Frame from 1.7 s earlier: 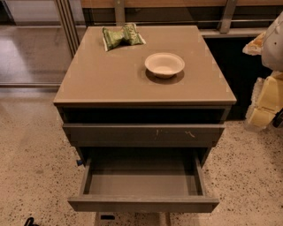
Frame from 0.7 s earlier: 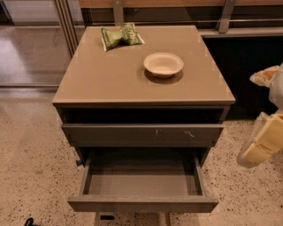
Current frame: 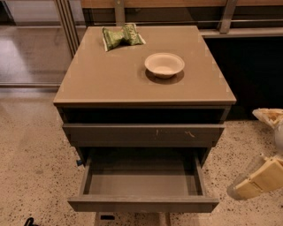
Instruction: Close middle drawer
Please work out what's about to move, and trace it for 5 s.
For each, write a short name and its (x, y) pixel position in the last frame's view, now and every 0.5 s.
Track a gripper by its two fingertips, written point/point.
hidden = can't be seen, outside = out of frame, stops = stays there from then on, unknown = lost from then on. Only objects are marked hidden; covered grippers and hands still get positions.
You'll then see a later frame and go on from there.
robot gripper with yellow fingers: (253, 113)/(229, 192) (242, 127)/(226, 173) (233, 143)/(230, 154) (232, 145)/(231, 151) (225, 148)/(225, 152) (216, 151)/(216, 155) (207, 155)/(207, 158) (203, 161)/(203, 164) (204, 163)/(204, 166) (201, 176)/(201, 179) (199, 188)/(199, 192)

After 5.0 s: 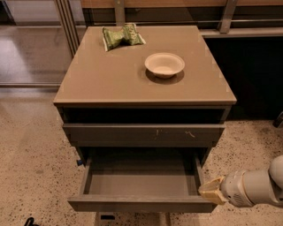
grey wooden drawer: (143, 182) (143, 182) (143, 182) (143, 182) (143, 182) (143, 182) (143, 179) (143, 175) (143, 170) (143, 166) (143, 163)
robot gripper with yellow fingers: (199, 188)/(199, 192) (198, 190)/(198, 193) (195, 197)/(195, 200) (192, 204)/(192, 207) (189, 207)/(189, 210) (188, 208)/(188, 211) (187, 205)/(188, 208) (187, 201)/(187, 203) (184, 191)/(185, 193) (181, 183)/(181, 185) (178, 178)/(179, 180)

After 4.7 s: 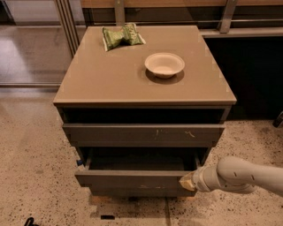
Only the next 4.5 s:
grey wooden drawer: (143, 165) (143, 163) (143, 160) (143, 158) stops
robot gripper with yellow fingers: (180, 180)/(180, 182) (177, 177)/(178, 179) (175, 173)/(176, 175) (174, 170)/(175, 171) (176, 166)/(176, 168) (178, 168)/(179, 170) (181, 170)/(181, 173) (183, 172)/(183, 174) (186, 170)/(181, 176) (188, 168)/(178, 178)

